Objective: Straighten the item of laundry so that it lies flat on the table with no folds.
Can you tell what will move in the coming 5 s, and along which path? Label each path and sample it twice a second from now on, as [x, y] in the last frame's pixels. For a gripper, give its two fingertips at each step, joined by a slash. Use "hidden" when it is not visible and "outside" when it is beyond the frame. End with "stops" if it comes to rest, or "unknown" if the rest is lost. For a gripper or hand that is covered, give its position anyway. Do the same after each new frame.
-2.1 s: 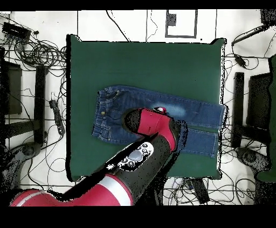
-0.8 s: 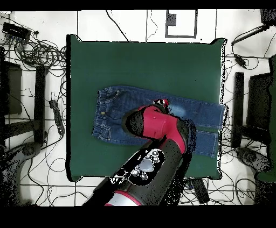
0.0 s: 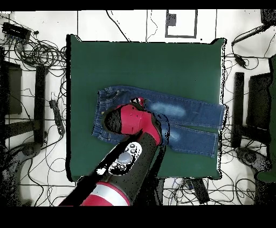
blue jeans: [155, 121] [155, 121] [155, 121] [155, 121] [153, 120] [148, 119] [136, 117] [133, 116] stops
gripper: [149, 102]/[151, 110] [136, 106]/[138, 114] [125, 109]/[127, 117] [121, 110]/[122, 117] [119, 109]/[120, 117] [112, 107]/[112, 115] [94, 108]/[96, 116] [96, 108]/[98, 116] [127, 108]/[130, 116] [173, 96]/[174, 106] [177, 102]/[179, 111]

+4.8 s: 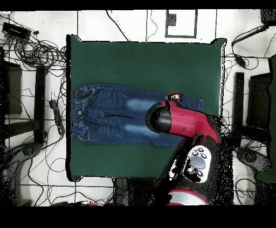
blue jeans: [133, 116] [133, 116] [133, 116] [133, 116] [135, 116] [136, 116] [144, 115] [149, 115] stops
gripper: [181, 98]/[183, 107] [171, 108]/[173, 116] [163, 113]/[166, 120] [170, 117]/[173, 125] [173, 117]/[176, 125] [175, 117]/[179, 124] [184, 114]/[188, 121] [191, 111]/[194, 118] [187, 105]/[190, 113] [183, 106]/[187, 114] [178, 123]/[181, 131]

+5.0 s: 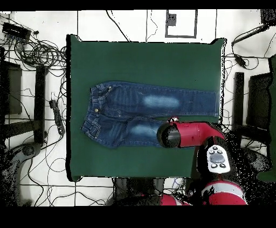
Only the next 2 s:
gripper: [178, 123]/[181, 131] [176, 134]/[179, 141] [177, 133]/[181, 141] [180, 133]/[184, 140] [188, 132]/[191, 139]

